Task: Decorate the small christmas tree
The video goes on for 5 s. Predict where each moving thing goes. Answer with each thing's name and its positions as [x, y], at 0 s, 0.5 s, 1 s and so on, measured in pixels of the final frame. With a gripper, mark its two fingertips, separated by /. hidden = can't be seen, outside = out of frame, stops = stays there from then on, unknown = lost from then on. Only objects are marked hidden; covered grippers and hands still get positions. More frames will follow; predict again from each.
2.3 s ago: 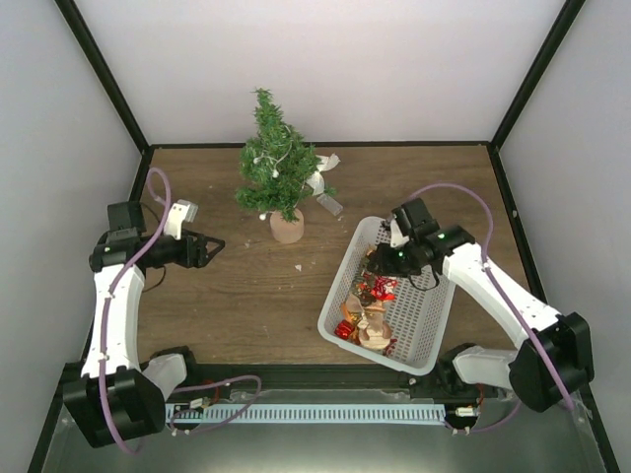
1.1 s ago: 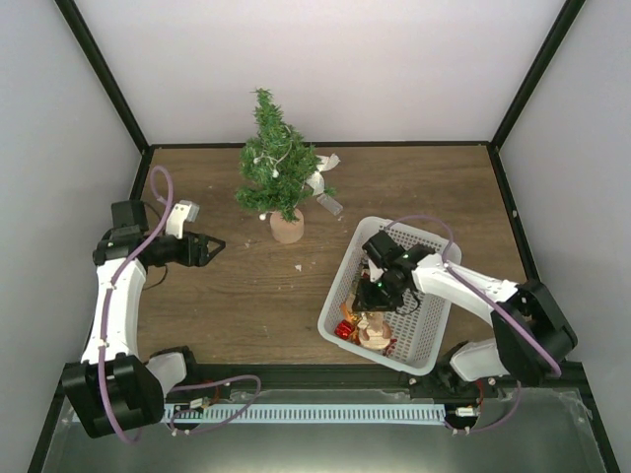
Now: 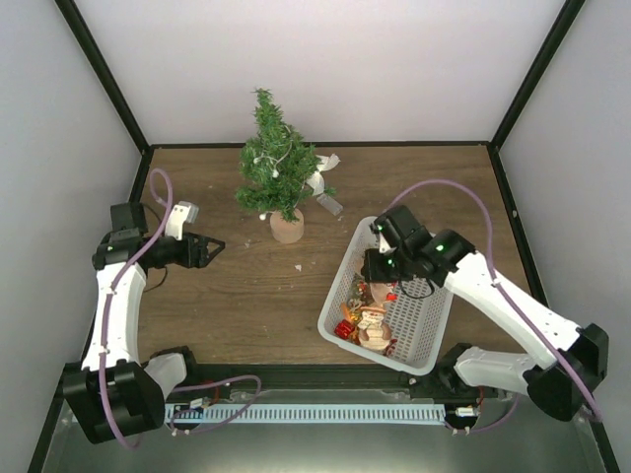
burlap bow: [373, 282] [324, 210] [281, 183] [271, 200] [266, 199] stops
robot's left gripper: [204, 239]/[224, 245] [189, 237]/[211, 240] stops
robot's right gripper: [365, 272]/[366, 272] [313, 196]/[314, 196] [274, 168]/[275, 168] [265, 191]/[266, 190] [262, 201]/[263, 200] [259, 182]/[260, 182] [258, 190]/[259, 189] [255, 191]/[266, 186] [263, 176]/[266, 175] [262, 188]/[263, 188] [263, 190]/[264, 190]

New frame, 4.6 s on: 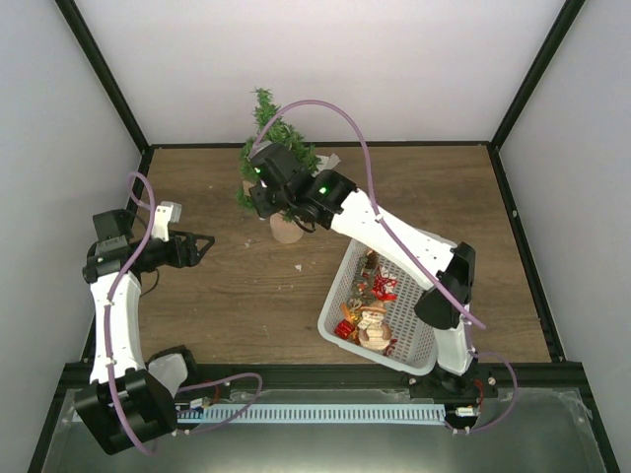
robot's left gripper: [192, 236]/[213, 240] [192, 235]/[213, 239] [192, 235]/[213, 239] [192, 235]/[213, 239] [192, 236]/[213, 239] [194, 240]/[214, 242] [204, 243]/[224, 246] stops
robot's right gripper: [262, 189]/[262, 188] [264, 192]/[265, 192] [270, 199]/[271, 199] [277, 191]/[279, 190] [307, 205]/[319, 201] [353, 277]/[368, 276] [364, 323]/[383, 326] [368, 335]/[385, 339] [380, 315]/[381, 315] [386, 285]/[391, 287] [376, 272]/[387, 277]

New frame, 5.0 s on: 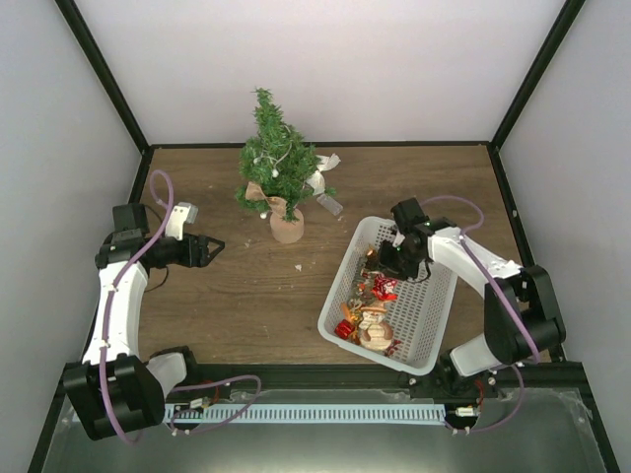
brown pine cone: [370, 261] [372, 258] [372, 255] [373, 254] [374, 254] [374, 254] [377, 253] [362, 229] [341, 197] [320, 164] [299, 158]
white plastic basket: [390, 295] [390, 293] [391, 289] [391, 287] [393, 285] stops
wooden snowman ornament: [375, 328] [375, 326] [376, 322] [377, 321] [380, 319] stops
robot's right gripper: [375, 270]/[385, 274] [370, 261]/[381, 265] [368, 257]/[377, 261] [370, 253]/[382, 260] [370, 246]/[381, 253] [370, 244]/[379, 250] [374, 257]/[382, 261] [381, 251]/[388, 256] [381, 209]/[390, 213] [327, 164]/[335, 165] [297, 164]/[305, 165]

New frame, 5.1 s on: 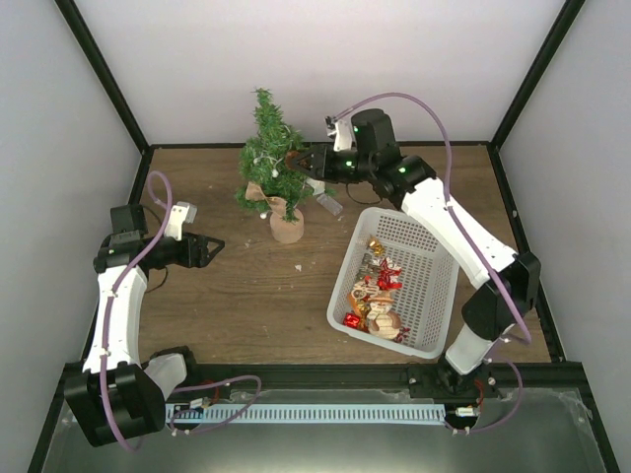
brown pine cone: [293, 159] [284, 164] [283, 166] [285, 166] [286, 166] [286, 168] [288, 170] [290, 172] stops
robot's right gripper: [294, 164]/[302, 166] [282, 168]/[290, 170] [283, 169]/[291, 171] [281, 169]/[293, 171] [283, 167]/[295, 170] [286, 168]/[296, 170] [287, 169]/[295, 171] [286, 172]/[295, 175] [286, 169]/[298, 172] [288, 166]/[301, 169] [293, 155]/[306, 158]

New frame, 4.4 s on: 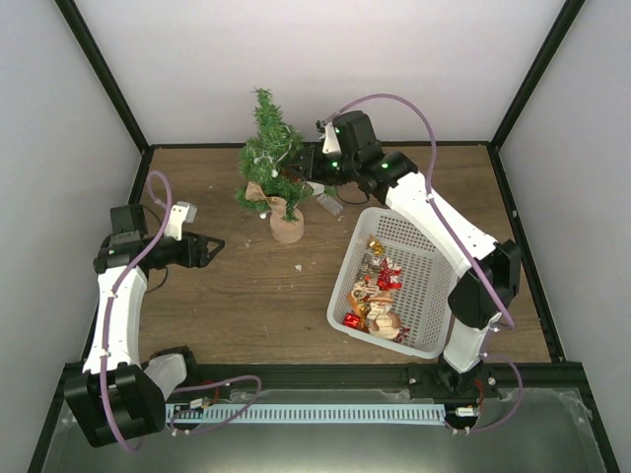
robot's right gripper: [288, 166]/[301, 169] [291, 159]/[305, 162] [311, 160]/[323, 162] [373, 242]/[386, 245] [379, 258]/[393, 262] [395, 271]/[408, 278] [388, 269]/[396, 277] [391, 268]/[391, 269] [385, 271]/[391, 277] [381, 272]/[388, 279] [376, 267]/[380, 271]

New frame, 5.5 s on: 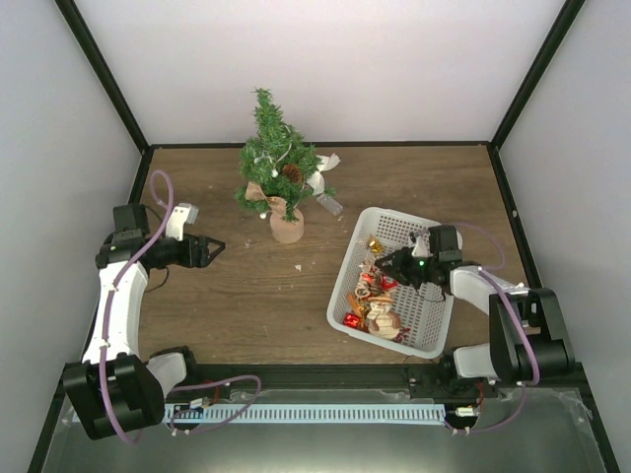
red star ornament: [384, 280] [381, 280] [375, 280] [371, 276] [381, 260] [391, 270] [386, 280] [384, 280] [384, 279] [389, 264] [390, 258]
robot's right gripper: [378, 264]/[383, 269] [378, 270]/[387, 277] [365, 280]/[371, 286] [366, 277]/[366, 278] [381, 257]/[382, 258] [386, 267]/[387, 267] [383, 269]/[390, 272] [379, 269]/[386, 272] [383, 269]/[387, 271] [391, 262]/[391, 262] [398, 254]/[398, 254]

